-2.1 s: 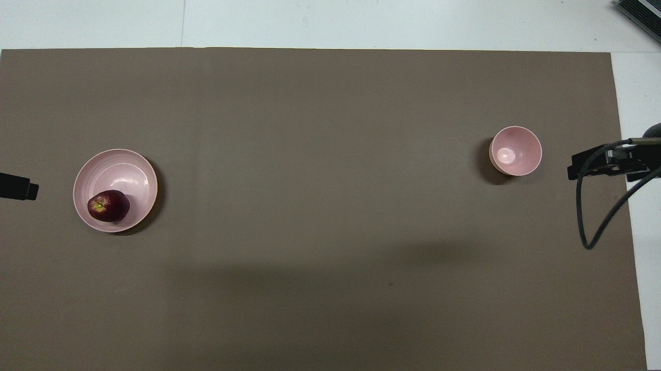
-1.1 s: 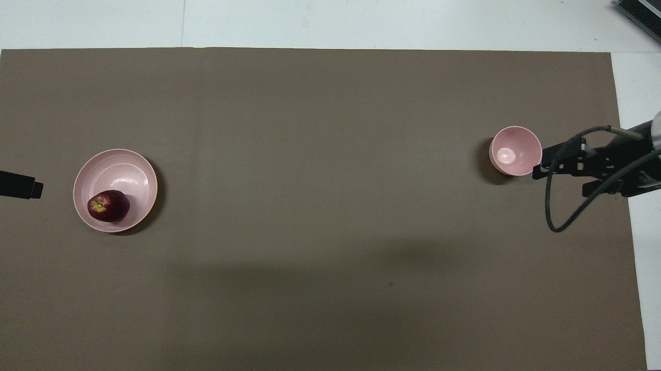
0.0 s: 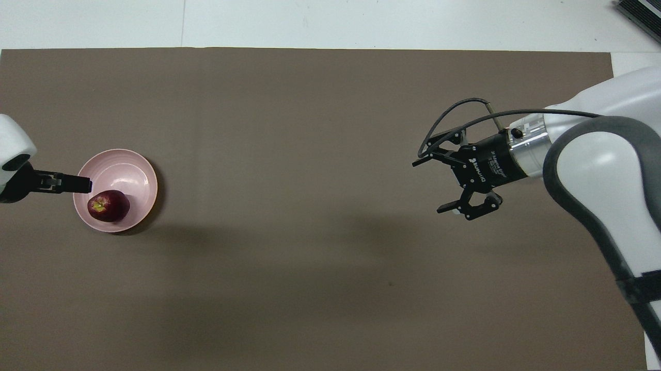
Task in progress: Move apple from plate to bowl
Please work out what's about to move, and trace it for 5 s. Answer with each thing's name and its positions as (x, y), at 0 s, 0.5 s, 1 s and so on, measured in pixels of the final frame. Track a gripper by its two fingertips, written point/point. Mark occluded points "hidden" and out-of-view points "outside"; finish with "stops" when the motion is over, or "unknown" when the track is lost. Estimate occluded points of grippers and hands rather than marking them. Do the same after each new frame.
dark red apple: (108, 206) (108, 206) (108, 206) (108, 205) (107, 202) (133, 193) (172, 182) (215, 170) (229, 166) (260, 172) (268, 182)
robot's left gripper: (84, 187)/(36, 184) (110, 206)/(68, 203) (123, 203)/(84, 201) (118, 206)/(88, 204) (116, 203)/(85, 201) (140, 185)/(113, 187) (188, 171)/(169, 179) (217, 158)/(204, 171) (249, 154)/(240, 170) (261, 160)/(251, 175) (272, 170)/(260, 185)
robot's right gripper: (438, 207)/(415, 166) (384, 199)/(372, 153) (350, 194)/(344, 149) (321, 194)/(318, 150) (317, 201)/(313, 156) (318, 203)/(312, 157) (319, 202)/(313, 156) (317, 201)/(311, 156) (291, 205)/(288, 160) (282, 207)/(280, 162) (272, 205)/(272, 158)

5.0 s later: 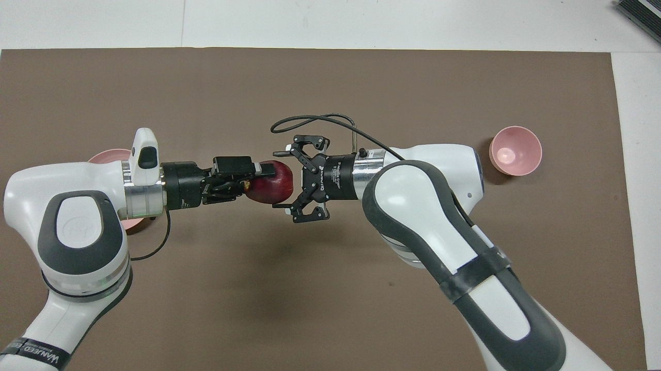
dark red apple: (268, 182) (270, 181) (278, 176) (321, 156) (374, 148) (420, 142) (474, 131) (506, 129) (516, 144) (515, 151) (514, 155)
robot's left gripper: (272, 170)/(261, 185) (271, 168)/(259, 183) (271, 170)/(249, 184) (236, 188)/(199, 189) (168, 179)/(124, 172) (97, 157)/(43, 149) (38, 176)/outside (39, 174)/outside (39, 175)/outside (37, 175)/outside (41, 177)/outside
robot's right gripper: (272, 205)/(272, 158) (269, 201)/(269, 161) (274, 197)/(274, 157) (322, 174)/(319, 137) (385, 160)/(373, 128) (432, 148)/(409, 124) (497, 130)/(468, 113) (539, 132)/(508, 121) (531, 149)/(501, 139) (533, 154)/(498, 142) (538, 155)/(502, 142)

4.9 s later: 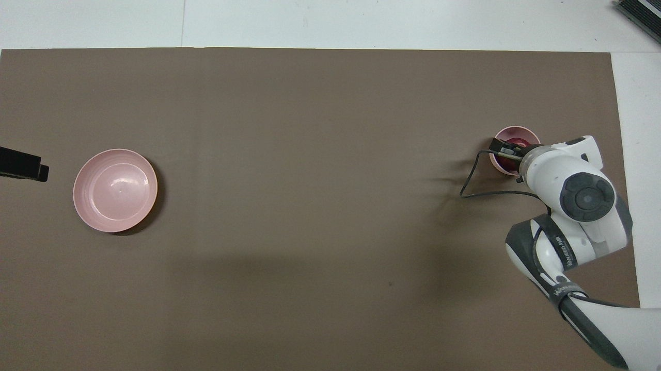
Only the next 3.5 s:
robot's right gripper: (536, 155)/(500, 142) (542, 156)/(504, 142) (542, 156)/(502, 145) (573, 164)/(526, 158) (615, 191)/(560, 185) (635, 190)/(576, 184) (638, 189)/(579, 184) (647, 175)/(587, 171)

